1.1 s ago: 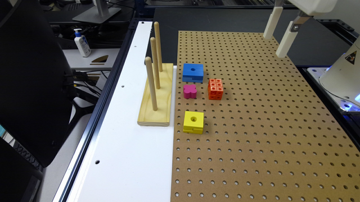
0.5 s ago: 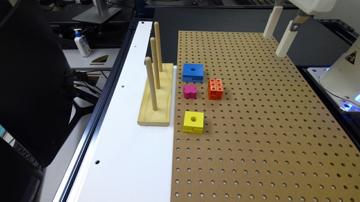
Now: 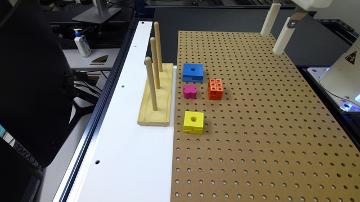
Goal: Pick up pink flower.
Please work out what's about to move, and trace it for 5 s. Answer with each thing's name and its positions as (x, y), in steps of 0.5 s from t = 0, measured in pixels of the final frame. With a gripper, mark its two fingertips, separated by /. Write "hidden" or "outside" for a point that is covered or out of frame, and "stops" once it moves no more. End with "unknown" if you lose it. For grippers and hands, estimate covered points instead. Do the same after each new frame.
white robot gripper: (277, 53)/(264, 35) (265, 52)/(254, 34) (246, 53)/(237, 35) (234, 53)/(227, 35) (224, 53)/(219, 36) (215, 55)/(212, 37) (212, 60)/(208, 42) (206, 72)/(203, 54) (204, 77)/(201, 59) (202, 85)/(199, 66) (200, 93)/(198, 74)

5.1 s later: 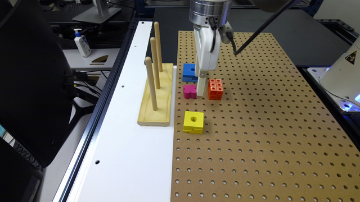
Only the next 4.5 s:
pink flower block: (190, 91) (190, 91) (190, 91) (190, 91) (190, 91) (190, 91) (190, 91) (191, 83) (192, 72) (195, 55)
white robot gripper: (200, 95)/(197, 75) (197, 98)/(195, 78) (194, 101)/(192, 81) (192, 104)/(190, 84) (191, 104)/(190, 85) (189, 102)/(189, 86) (188, 100)/(188, 88) (189, 92)/(189, 80) (190, 81)/(189, 69) (193, 65)/(192, 52)

